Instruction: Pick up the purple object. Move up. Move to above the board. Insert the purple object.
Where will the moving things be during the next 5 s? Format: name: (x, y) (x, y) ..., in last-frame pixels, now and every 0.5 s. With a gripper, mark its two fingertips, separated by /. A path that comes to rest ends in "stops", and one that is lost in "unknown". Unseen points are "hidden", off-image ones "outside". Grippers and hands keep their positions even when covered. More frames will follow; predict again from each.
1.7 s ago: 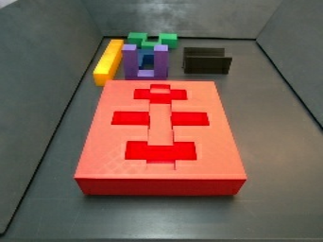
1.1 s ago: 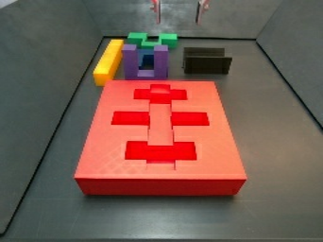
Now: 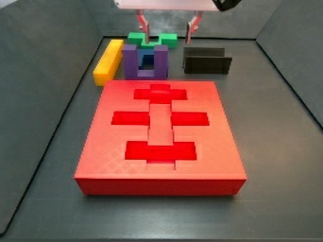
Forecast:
purple U-shaped block: (146, 63) (146, 63) (146, 63) (147, 63) (148, 63) (147, 48) (146, 30) (144, 12) hidden hidden (144, 0)
gripper: (186, 42)/(149, 41) (183, 51)/(147, 50) (181, 61)/(146, 59) (171, 61)/(155, 60) (172, 61)/(156, 60) (171, 61)/(155, 60) (172, 53)/(156, 52) (172, 10)/(154, 9) outside outside outside

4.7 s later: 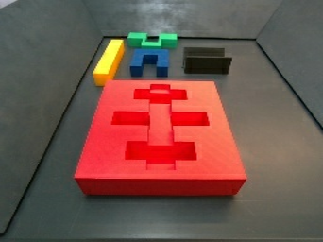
purple U-shaped block: hidden (144, 0) (161, 34) (186, 69) (186, 107) (181, 119) (172, 120) (169, 123) (168, 118) (166, 119) (160, 125)
gripper: outside outside (210, 18)/(176, 17) (237, 56)/(203, 56) (232, 102)/(200, 102) (226, 111)/(195, 111) (216, 114)/(185, 113) (211, 119)/(181, 118) (210, 112)/(181, 111) (208, 115)/(179, 114) (203, 121)/(173, 120)

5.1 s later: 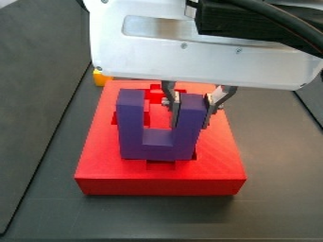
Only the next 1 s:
purple U-shaped block: (159, 126) (162, 124) (167, 133)
gripper: (202, 123)/(173, 121) (203, 121)/(175, 119) (206, 131)/(179, 130)

